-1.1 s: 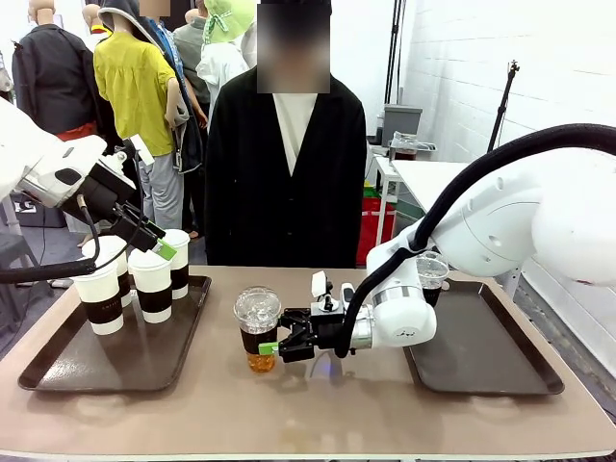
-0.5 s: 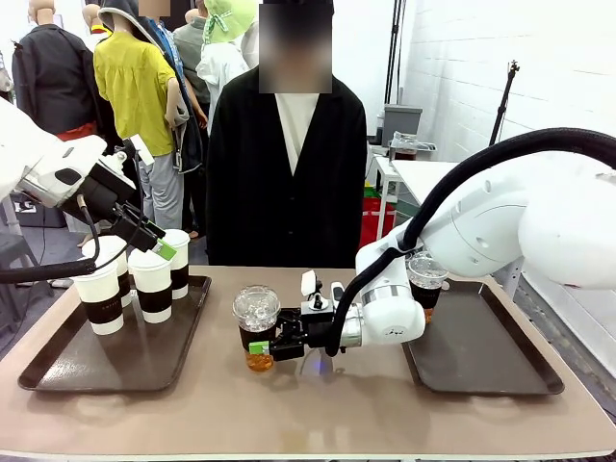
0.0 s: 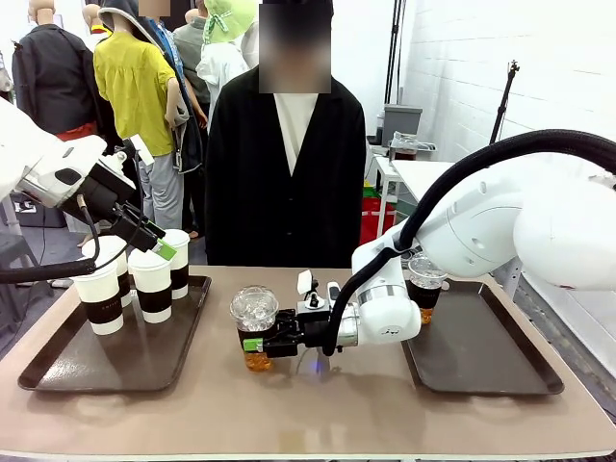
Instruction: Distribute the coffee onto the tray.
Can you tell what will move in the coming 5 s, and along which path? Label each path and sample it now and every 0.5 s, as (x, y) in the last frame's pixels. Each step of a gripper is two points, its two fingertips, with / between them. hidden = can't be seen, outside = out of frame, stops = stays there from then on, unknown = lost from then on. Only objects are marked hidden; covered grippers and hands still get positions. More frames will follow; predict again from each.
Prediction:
clear plastic cup of iced coffee: (255, 325) (255, 325) (299, 305) (358, 296) (398, 302) (426, 311) (437, 318) (441, 321) stops
robot's right gripper: (247, 328)/(243, 344) (247, 327)/(244, 341) (290, 300)/(288, 312) (347, 300)/(348, 313) (384, 305)/(387, 317) (412, 313)/(416, 326) (423, 320)/(427, 333) (427, 322)/(431, 335) (426, 326)/(430, 338) (428, 324)/(435, 342) (435, 328)/(441, 345)

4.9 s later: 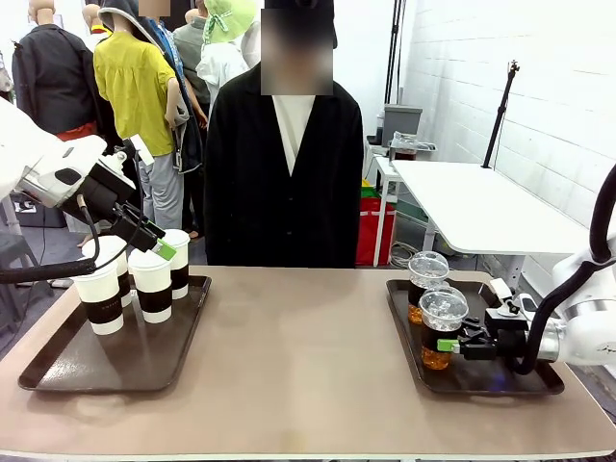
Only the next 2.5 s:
robot's right gripper: (432, 327)/(439, 344) (449, 331)/(454, 347) (463, 332)/(466, 348) stops

